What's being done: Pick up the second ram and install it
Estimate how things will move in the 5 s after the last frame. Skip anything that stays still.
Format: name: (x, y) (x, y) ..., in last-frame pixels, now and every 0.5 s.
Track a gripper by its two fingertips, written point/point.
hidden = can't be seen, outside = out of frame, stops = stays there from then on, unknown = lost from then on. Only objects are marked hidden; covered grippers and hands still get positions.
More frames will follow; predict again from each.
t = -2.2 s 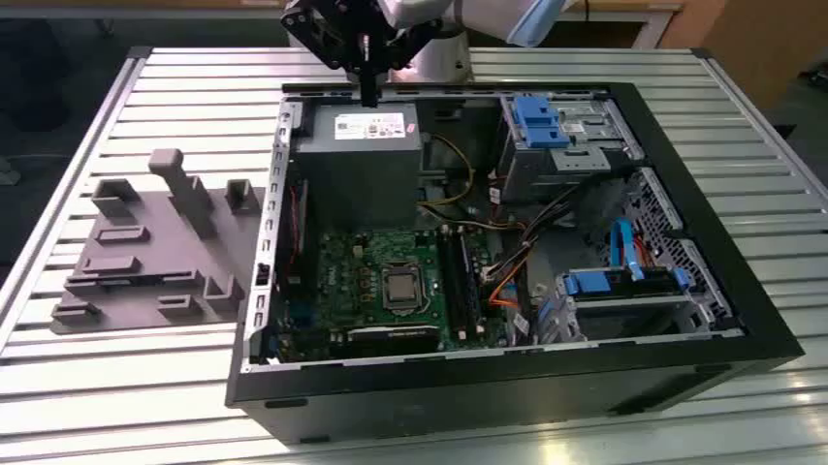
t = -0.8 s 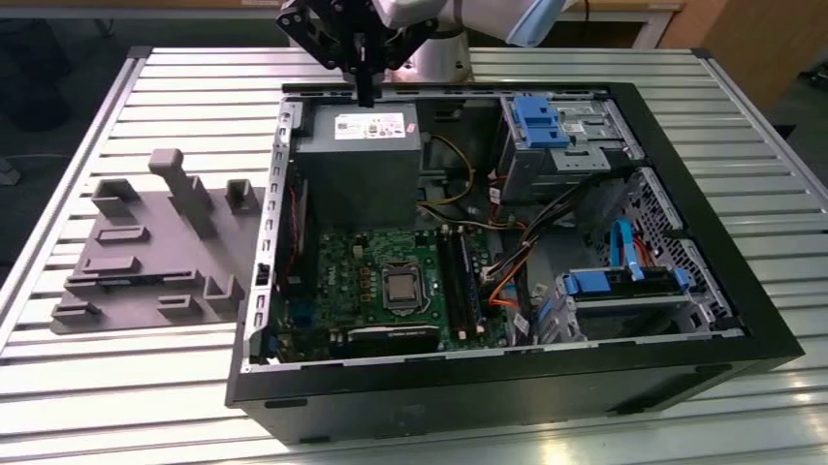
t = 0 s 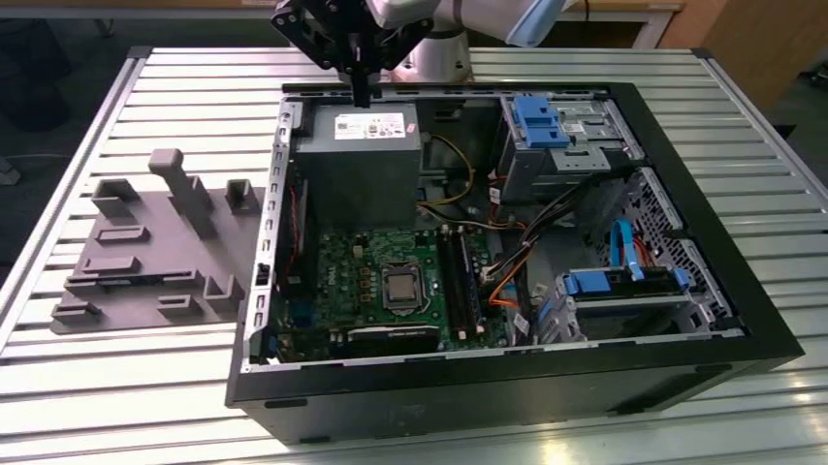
gripper: (363, 120)/(363, 120) (360, 120)/(360, 120) (358, 120)/(357, 120) (355, 120)/(355, 120) (351, 120)/(351, 120) (349, 120)/(348, 120) (347, 121)/(346, 121) (344, 121)/(344, 121) stops

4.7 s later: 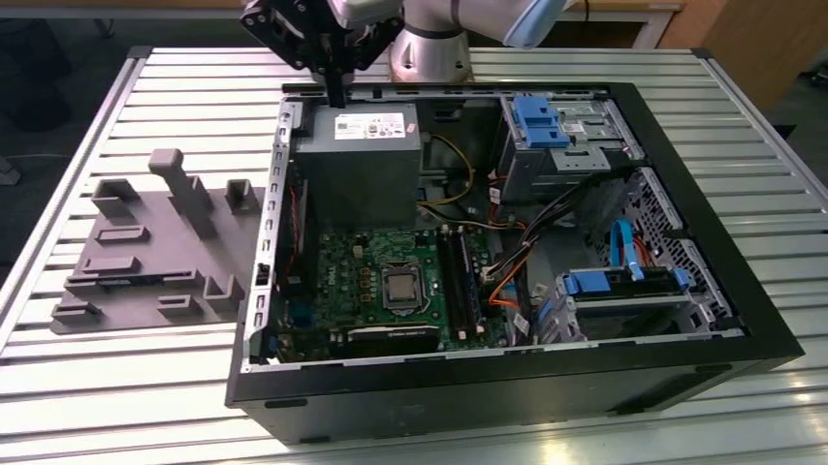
gripper: (339, 121)/(339, 121) (338, 121)/(337, 121) (336, 121)/(336, 121) (335, 121)/(334, 121) (333, 121)/(332, 121) (328, 121)/(328, 121) (327, 121)/(326, 121) stops

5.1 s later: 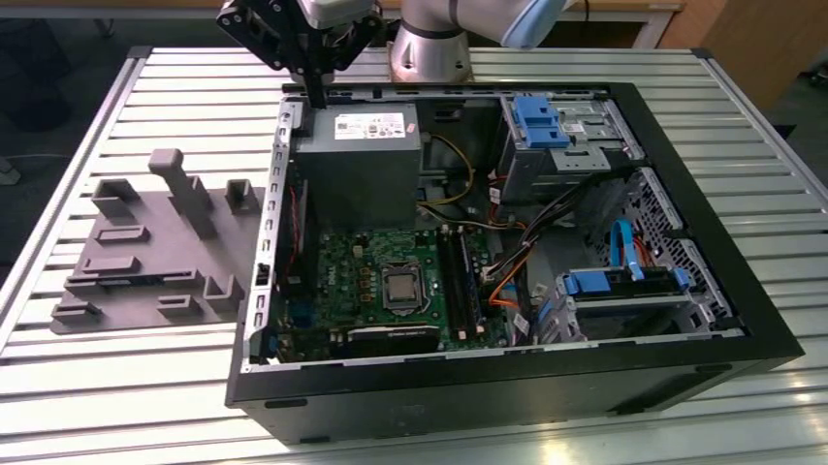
gripper: (321, 122)/(321, 122) (320, 122)/(319, 122) (317, 122)/(316, 122) (310, 123)/(309, 123) (304, 123)/(304, 123) (300, 123)/(300, 123) (296, 123)/(295, 123) (292, 124)/(291, 124) (290, 124)/(289, 124) stops

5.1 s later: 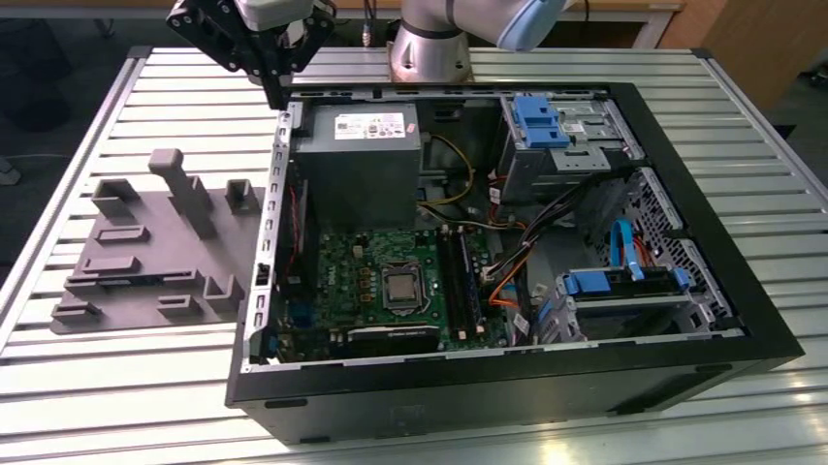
gripper: (283, 124)/(283, 124) (281, 125)/(280, 125) (277, 125)/(276, 125) (273, 125)/(273, 125) (270, 125)/(269, 125) (266, 125)/(266, 125) (263, 125)/(262, 125) (259, 126)/(258, 126) (255, 126)/(254, 126) (251, 126)/(251, 126) (247, 126)/(247, 126)

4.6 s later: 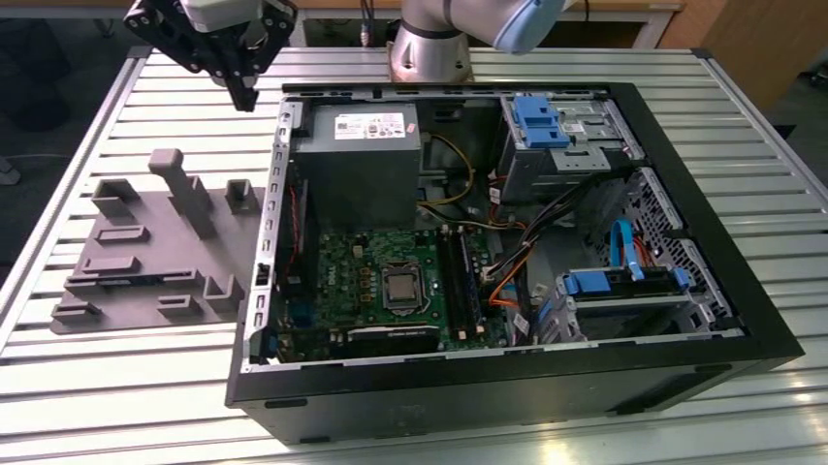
gripper: (251, 126)/(250, 126) (246, 127)/(246, 127) (241, 127)/(241, 127) (236, 127)/(236, 127) (231, 127)/(230, 127) (226, 128)/(226, 128) (221, 128)/(221, 128) (217, 128)/(216, 128) (212, 128)/(211, 128) (207, 129)/(207, 129) (203, 129)/(202, 129)

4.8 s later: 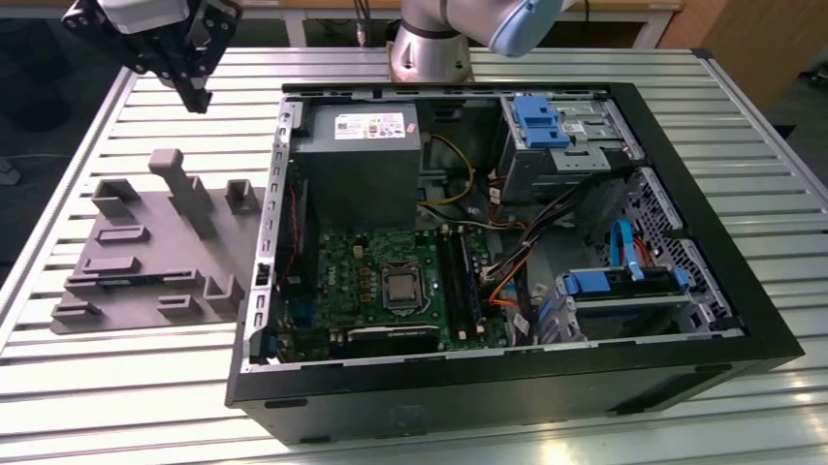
gripper: (205, 129)/(204, 129) (200, 129)/(199, 129) (195, 129)/(194, 129) (191, 130)/(190, 130) (187, 130)/(186, 130) (182, 130)/(182, 130) (178, 130)/(178, 130) (174, 131)/(173, 131) (169, 131)/(169, 131) (164, 131)/(164, 131) (160, 133)/(160, 133)

